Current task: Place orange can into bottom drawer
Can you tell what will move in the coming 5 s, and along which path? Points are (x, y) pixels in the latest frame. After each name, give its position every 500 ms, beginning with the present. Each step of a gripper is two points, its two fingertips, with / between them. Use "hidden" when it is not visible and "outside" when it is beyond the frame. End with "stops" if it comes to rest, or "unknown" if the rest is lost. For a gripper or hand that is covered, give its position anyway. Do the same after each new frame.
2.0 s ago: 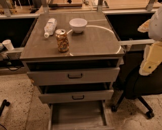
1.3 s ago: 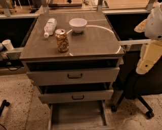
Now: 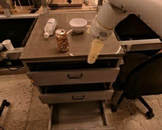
orange can: (62, 41) (62, 41) (62, 41) (62, 41) (62, 41) (62, 41) (62, 41) (60, 38) (57, 35) (52, 32) (52, 32)
robot gripper: (90, 62)/(87, 31) (86, 60)/(85, 29) (81, 56)/(84, 24) (76, 53)/(81, 20) (71, 47)/(79, 15) (70, 47)/(78, 14) (68, 44)/(77, 12) (62, 43)/(73, 17) (55, 42)/(69, 21) (48, 44)/(62, 24) (47, 44)/(62, 24)

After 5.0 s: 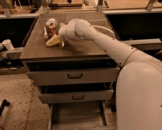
orange can: (52, 32) (52, 32) (52, 32) (51, 32) (51, 32) (50, 30) (49, 25) (56, 31) (55, 42) (53, 55) (51, 67)
robot gripper: (47, 44)/(62, 24) (44, 41)/(58, 23) (42, 37)/(55, 22) (43, 36)/(54, 23) (44, 35)/(53, 24) (44, 33)/(52, 23) (43, 28)/(51, 17) (49, 35)/(58, 21) (47, 45)/(57, 31) (46, 58)/(55, 44) (44, 71)/(53, 57)

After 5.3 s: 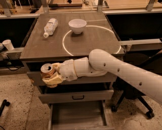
orange can: (50, 75) (53, 84) (55, 93) (56, 96) (55, 101) (58, 116) (58, 123) (62, 122) (66, 121) (69, 120) (69, 119)
robot gripper: (44, 80)/(51, 66) (47, 89)/(53, 76) (50, 98)/(54, 85) (51, 102)/(55, 89) (50, 107)/(54, 94) (53, 122)/(56, 110) (53, 128)/(56, 117) (57, 127)/(60, 116) (62, 125)/(63, 114) (65, 124)/(66, 113) (65, 124)/(66, 113)

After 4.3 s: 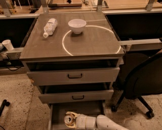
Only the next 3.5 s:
orange can: (69, 120) (69, 119) (71, 118) (74, 117) (76, 115) (77, 113) (76, 113) (76, 115)
robot gripper: (65, 124)/(66, 113) (65, 124)/(66, 113) (67, 123)/(68, 113) (70, 121)/(71, 112) (72, 119)/(73, 110) (73, 116)/(74, 109) (73, 117)/(74, 109) (72, 120)/(74, 109)

